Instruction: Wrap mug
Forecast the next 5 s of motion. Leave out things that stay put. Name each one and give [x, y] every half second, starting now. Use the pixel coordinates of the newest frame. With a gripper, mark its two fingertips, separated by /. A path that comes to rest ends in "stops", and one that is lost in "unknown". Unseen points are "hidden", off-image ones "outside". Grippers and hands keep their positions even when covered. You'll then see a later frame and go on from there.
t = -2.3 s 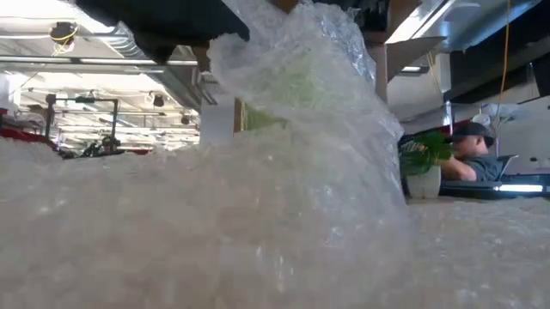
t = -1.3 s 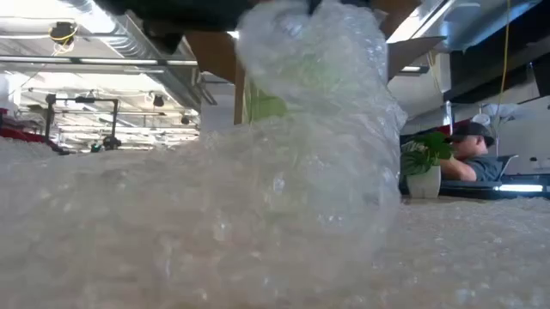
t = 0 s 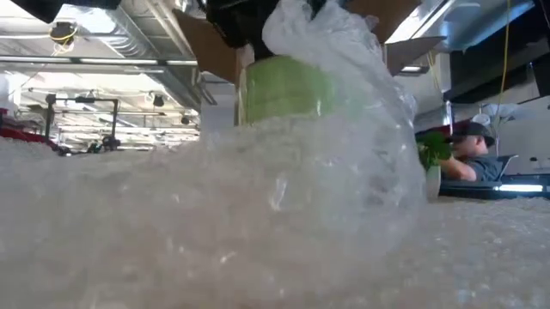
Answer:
clear bubble wrap sheet: [247, 185] [247, 185] [247, 185] [250, 186] [260, 191] [265, 191] [265, 189] [254, 181] [242, 170] stops
left gripper: [125, 0]/[117, 5] [171, 17]/[166, 22] [175, 40]/[170, 48] [172, 63]/[166, 71] [166, 76]/[160, 83] [165, 81]/[158, 88] [165, 80]/[158, 88] [158, 81]/[152, 90] [137, 97]/[131, 106] [123, 106]/[118, 115] [115, 96]/[110, 104]
right gripper: [265, 67]/[322, 62] [266, 59]/[322, 54] [274, 46]/[323, 41] [276, 43]/[326, 39] [278, 43]/[329, 39] [284, 41]/[334, 37] [289, 38]/[338, 35] [284, 49]/[330, 44] [277, 68]/[320, 60] [286, 57]/[326, 50] [301, 33]/[339, 27]

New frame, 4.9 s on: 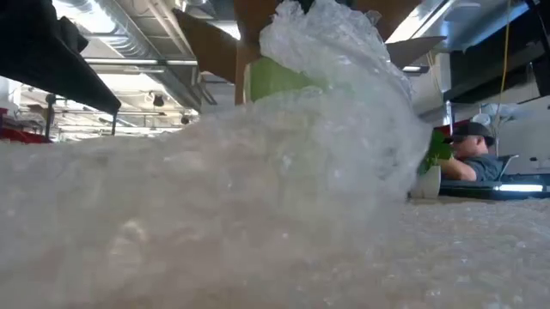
clear bubble wrap sheet: [238, 169] [238, 169] [238, 169] [238, 169] [238, 169] [238, 169] [238, 169] [237, 169] [236, 168] [234, 168] [211, 143]
left gripper: [120, 105]/[115, 113] [95, 61]/[88, 69] [64, 88]/[58, 94] [64, 120]/[67, 123] [64, 152]/[75, 153] [65, 163]/[84, 160] [31, 170]/[56, 171] [20, 168]/[44, 169] [33, 159]/[51, 160] [45, 150]/[57, 150] [112, 88]/[125, 86]

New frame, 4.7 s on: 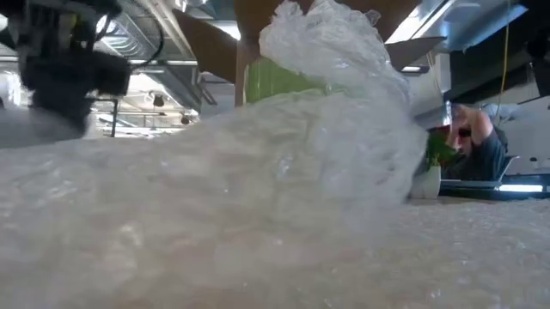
clear bubble wrap sheet: [234, 167] [207, 135] [202, 119] [205, 112] [206, 110] [209, 110] [204, 113] [200, 120] [204, 138] [210, 150] [213, 155]
open cardboard box: [309, 99] [310, 99] [317, 99] [330, 99] [337, 99] stops
left gripper: [50, 146]/[60, 146] [151, 82]/[163, 80] [241, 52]/[252, 50] [316, 15]/[326, 13] [387, 0]/[397, 0] outside outside [462, 41]/[478, 48] [324, 33]/[330, 31] [197, 60]/[196, 45] [174, 111]/[187, 102]

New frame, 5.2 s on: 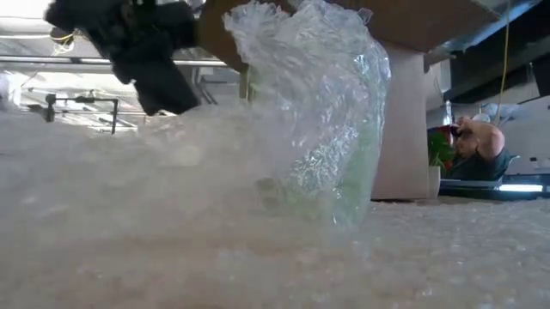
open cardboard box: [339, 99] [347, 99] [354, 99] [360, 99] [367, 99] stops
left gripper: [179, 124]/[201, 117] [208, 142]/[227, 135] [236, 159]/[253, 153] [225, 165]/[244, 160] [232, 163]/[253, 160] [234, 167]/[253, 163] [233, 162]/[248, 159] [225, 160]/[237, 157] [206, 138]/[217, 135] [185, 46]/[196, 44] [170, 19]/[182, 21]

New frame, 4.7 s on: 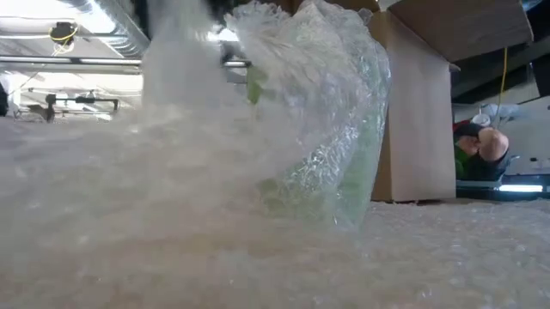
left gripper: [176, 9]/[187, 7] [167, 26]/[179, 31] [191, 105]/[220, 91] [125, 86]/[166, 66] [60, 67]/[112, 41] outside outside outside outside outside [19, 64]/[21, 45]

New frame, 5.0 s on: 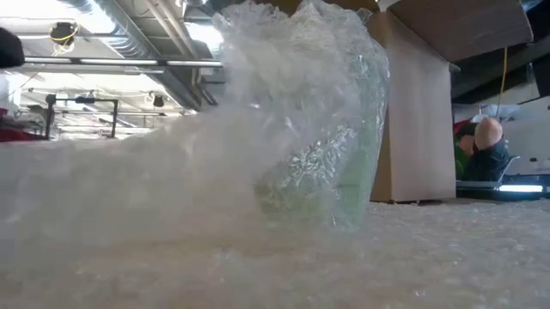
open cardboard box: [367, 99] [367, 99] [367, 99] [367, 99] [367, 99] [367, 99] [368, 99] [376, 99] [385, 98] [389, 97] [393, 97]
left gripper: [19, 64]/[21, 45] [12, 67]/[27, 57] [77, 70]/[89, 62] [142, 74]/[151, 66] [191, 85]/[201, 79] [177, 127]/[198, 120] [196, 153]/[218, 147] [232, 161]/[250, 158] [237, 161]/[256, 158] [242, 161]/[260, 158] [246, 161]/[264, 158]

